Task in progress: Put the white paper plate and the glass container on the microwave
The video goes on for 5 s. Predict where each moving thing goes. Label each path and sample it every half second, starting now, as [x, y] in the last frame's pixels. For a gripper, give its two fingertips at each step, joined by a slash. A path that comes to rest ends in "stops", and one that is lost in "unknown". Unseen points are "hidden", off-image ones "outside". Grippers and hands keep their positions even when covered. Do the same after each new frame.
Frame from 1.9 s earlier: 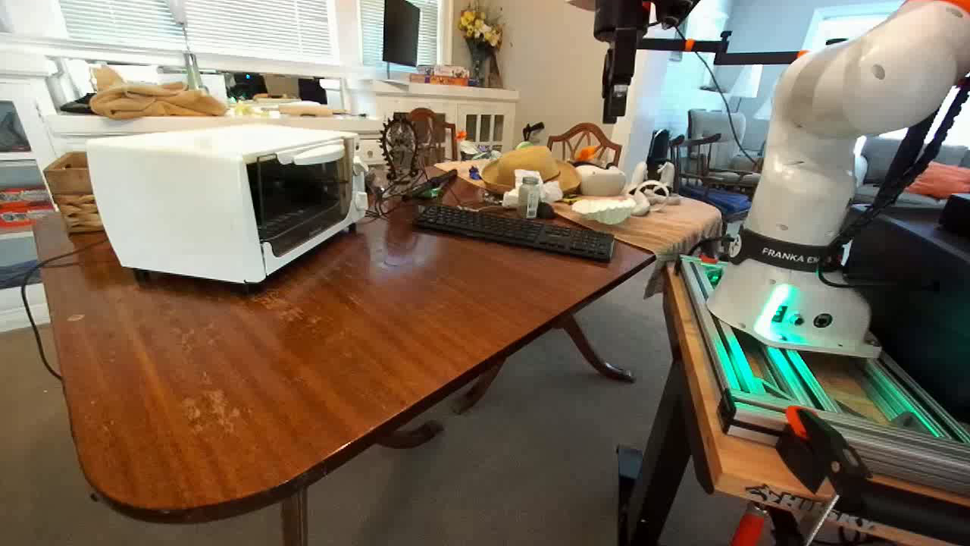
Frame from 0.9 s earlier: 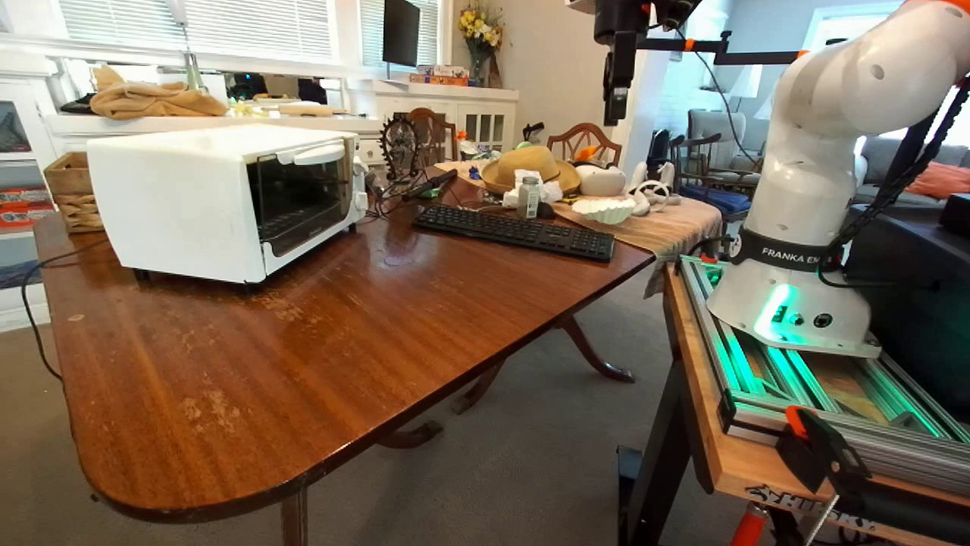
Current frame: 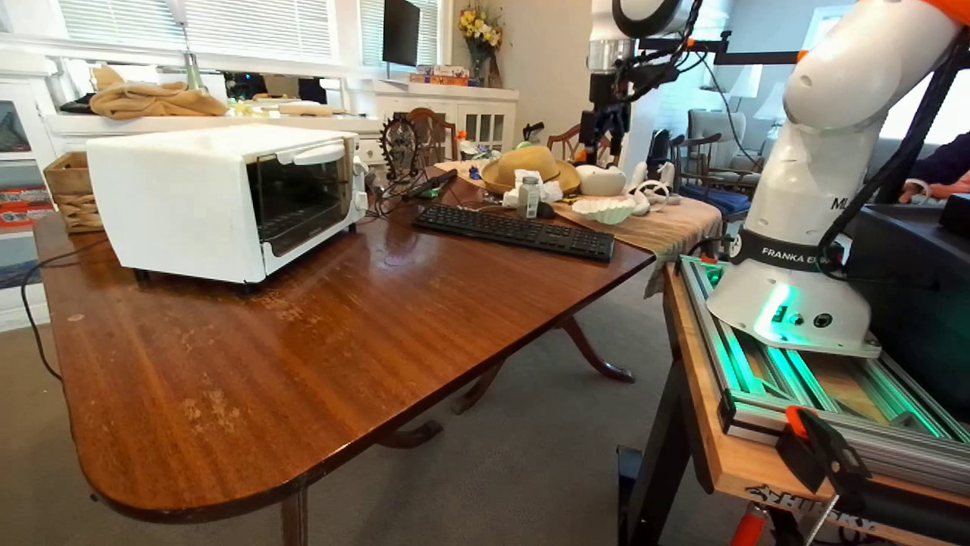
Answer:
gripper: [613, 154]/[591, 164] [634, 205]/[609, 221] [627, 199]/[601, 214] [618, 194]/[593, 209] [608, 200]/[594, 213] [604, 188]/[594, 197] [612, 188]/[601, 196] [614, 192]/[612, 203] [619, 198]/[625, 206] stops

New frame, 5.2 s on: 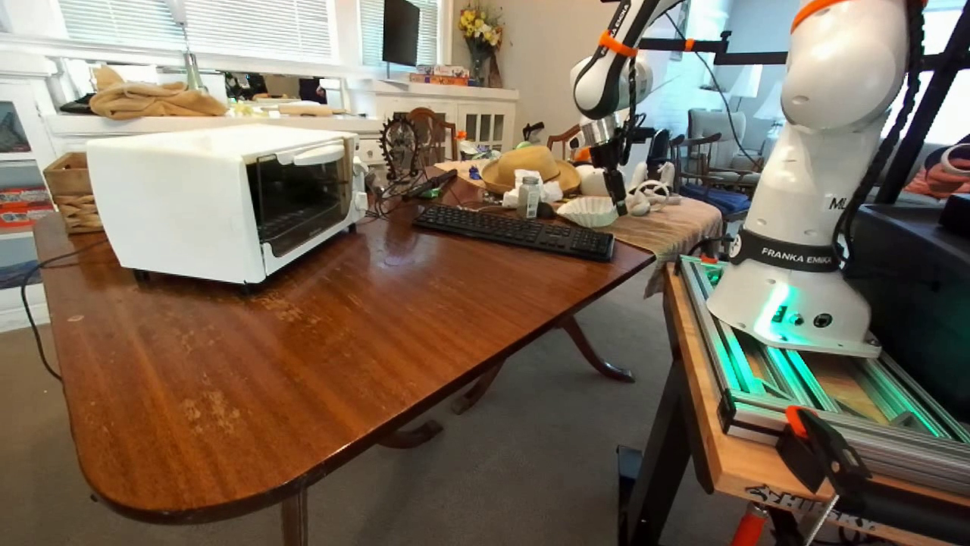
white paper plate: [588, 211] [594, 211] [583, 171] [571, 129] [536, 91] [524, 82] [480, 51] [410, 25] [356, 28] [308, 40] [261, 52]
gripper: [619, 208]/[623, 213] [617, 217]/[617, 218] [601, 198]/[601, 198] [577, 125]/[577, 125] [534, 80]/[534, 81] [534, 81]/[534, 81] [492, 44]/[492, 45] [428, 18]/[428, 18] [384, 3]/[384, 4] [376, 1]/[376, 1] [300, 42]/[301, 43]

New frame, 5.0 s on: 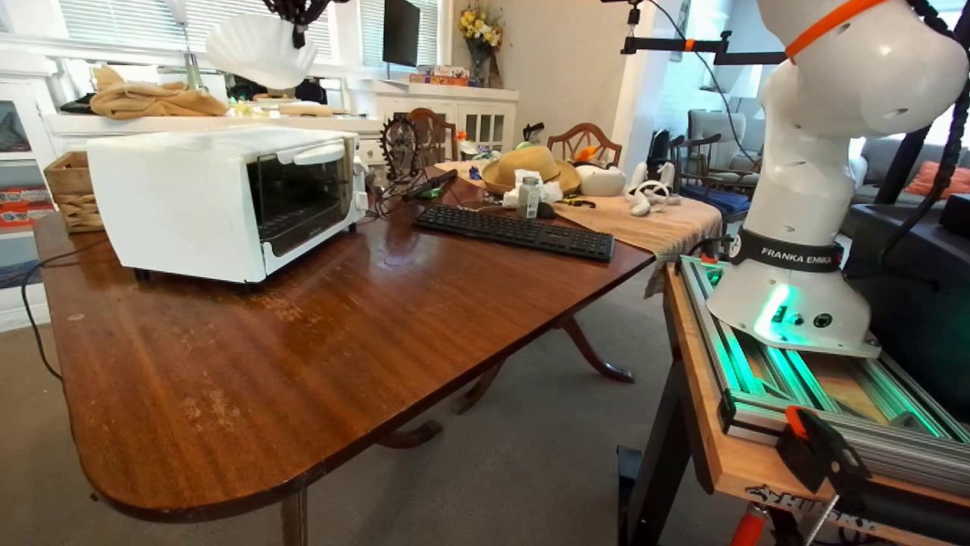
white paper plate: [261, 52] [260, 74] [258, 96] [255, 112] stops
gripper: [300, 42]/[301, 43] [280, 61]/[281, 61] [291, 92]/[292, 92] [297, 114]/[299, 114] [275, 66]/[304, 78] [271, 2]/[310, 30] [316, 36]/[334, 64] [365, 100]/[367, 125] [427, 164]/[416, 186] [470, 194]/[454, 214] [474, 192]/[455, 210]

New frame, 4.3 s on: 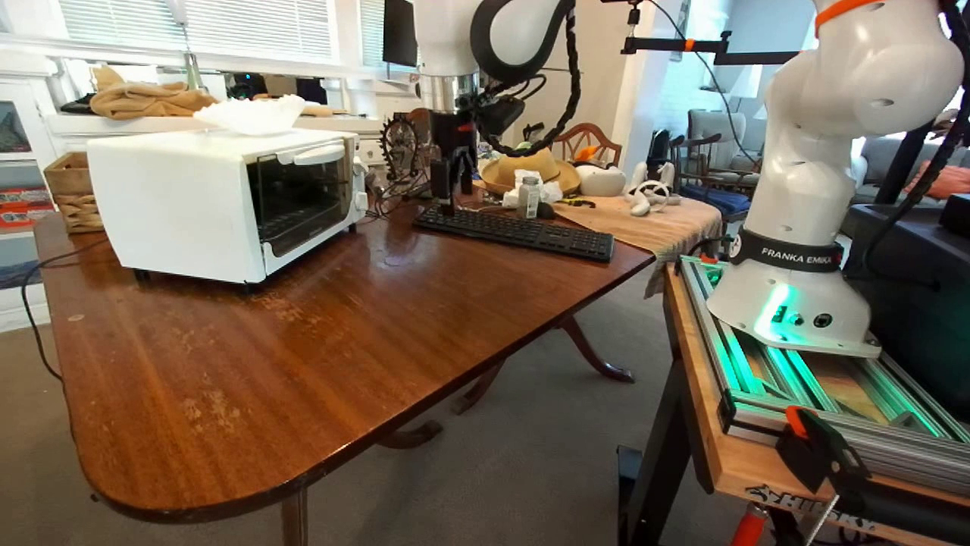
small glass container: [529, 197] [529, 197] [529, 197] [529, 197] [529, 197] [529, 197] [527, 197] [519, 200] [508, 207] stops
gripper: [465, 194]/[449, 214] [470, 192]/[453, 212] [497, 194]/[475, 203] [542, 184]/[516, 185] [573, 166]/[545, 166] [572, 168]/[545, 172] [557, 167]/[532, 175] [532, 173]/[507, 182] [540, 190]/[513, 196] [552, 184]/[524, 185] [552, 190]/[520, 183]

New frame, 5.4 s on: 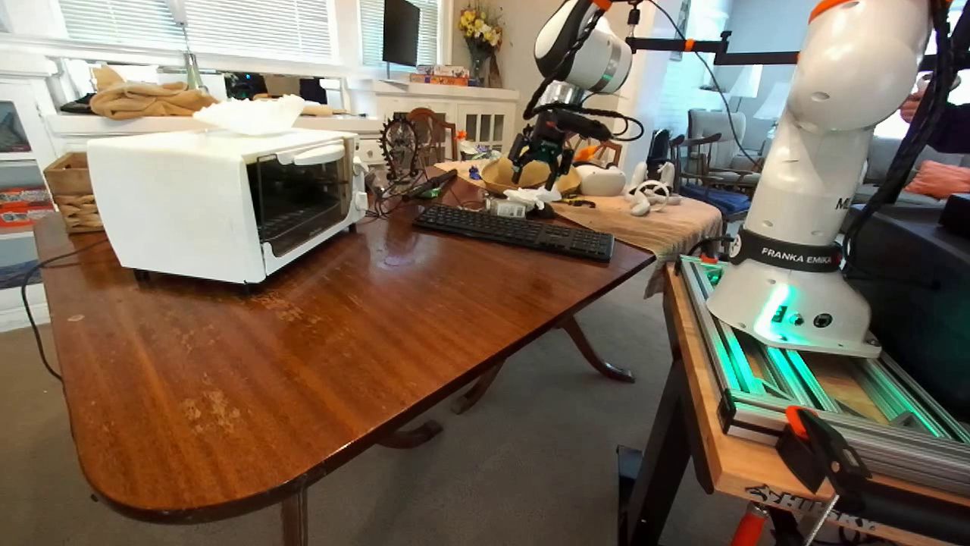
gripper: [546, 189]/[516, 183] [554, 192]/[531, 192] [551, 189]/[530, 192] [546, 175]/[538, 183] [527, 177]/[530, 188] [514, 175]/[521, 187] [503, 173]/[510, 186] [493, 187]/[502, 200] [493, 196]/[502, 207] stops

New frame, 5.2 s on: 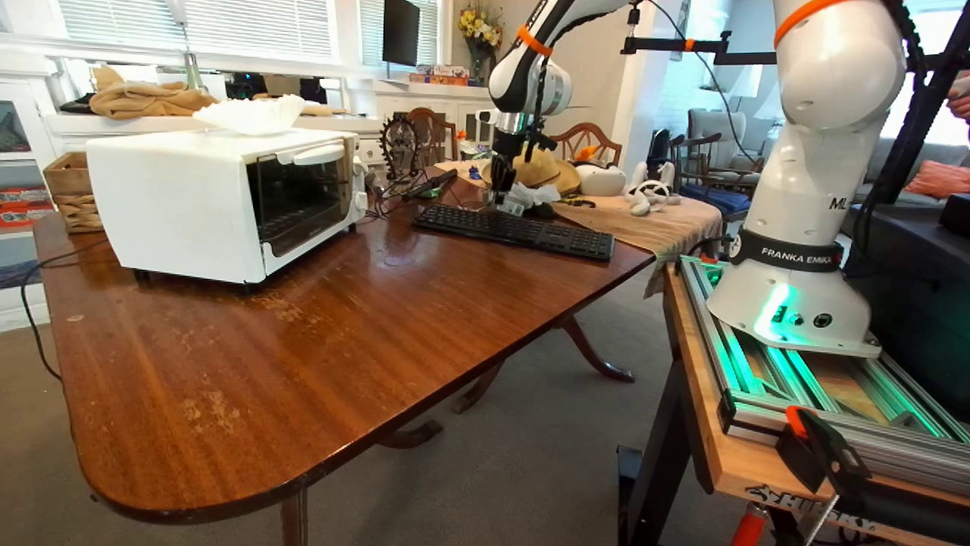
small glass container: [505, 205] [505, 206] [505, 206] [505, 206] [505, 206] [505, 206] [504, 205] [499, 202] [485, 192] [465, 166] [438, 123]
gripper: [494, 197]/[499, 203] [486, 164]/[487, 171] [488, 164]/[490, 172] [494, 179]/[501, 190] [491, 193]/[500, 204] [497, 201]/[509, 210] [502, 199]/[510, 206] [501, 201]/[507, 206] [486, 189]/[489, 195] [467, 163]/[468, 170] [439, 116]/[438, 123]

